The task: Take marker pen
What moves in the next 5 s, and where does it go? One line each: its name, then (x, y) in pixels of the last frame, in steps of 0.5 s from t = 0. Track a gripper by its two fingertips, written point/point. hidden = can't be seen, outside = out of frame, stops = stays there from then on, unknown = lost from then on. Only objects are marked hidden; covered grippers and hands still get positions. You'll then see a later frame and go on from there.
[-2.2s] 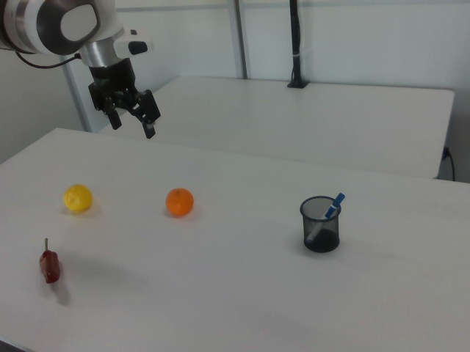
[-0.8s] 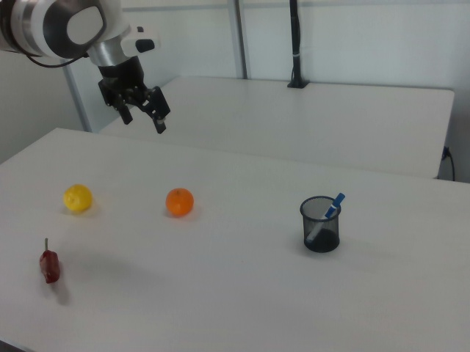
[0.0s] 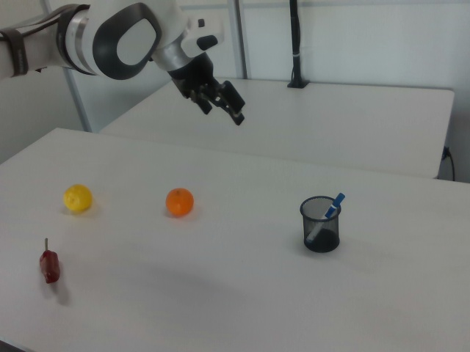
blue and white marker pen: (325, 218) (325, 218) (325, 218) (325, 218) (325, 218) (325, 218) (325, 218) (325, 218) (325, 214) (320, 202) (304, 171)
gripper: (240, 121)/(211, 112) (290, 129)/(263, 117) (319, 145)/(299, 131) (337, 169)/(318, 155) (343, 193)/(325, 179) (346, 202)/(328, 188) (352, 207)/(335, 194) (348, 195)/(343, 192) (347, 195)/(343, 191) (348, 180)/(343, 177) (346, 139)/(342, 136)

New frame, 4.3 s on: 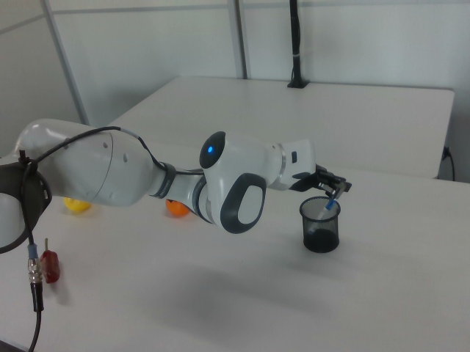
blue and white marker pen: (325, 211) (309, 180) (293, 150) (277, 120) (234, 146) (191, 172) (149, 197) (143, 221) (139, 241) (141, 246) (138, 246)
gripper: (348, 186)/(343, 183) (348, 155)/(343, 152) (332, 107)/(327, 103) (300, 90)/(295, 86) (237, 109)/(233, 106) (191, 149)/(186, 146) (173, 179)/(168, 178) (163, 207)/(158, 205) (162, 224)/(157, 223) (163, 229)/(157, 228) (171, 229)/(149, 224)

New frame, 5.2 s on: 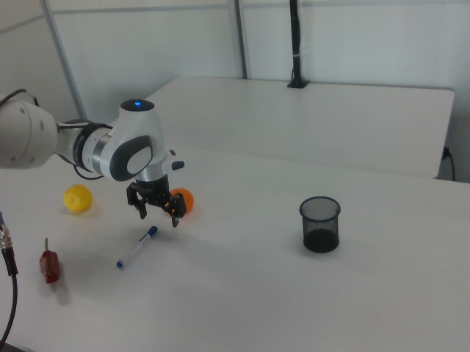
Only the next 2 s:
gripper: (175, 226)/(146, 219) (175, 194)/(145, 184) (156, 149)/(129, 135) (145, 138)/(118, 124) (158, 130)/(126, 120)

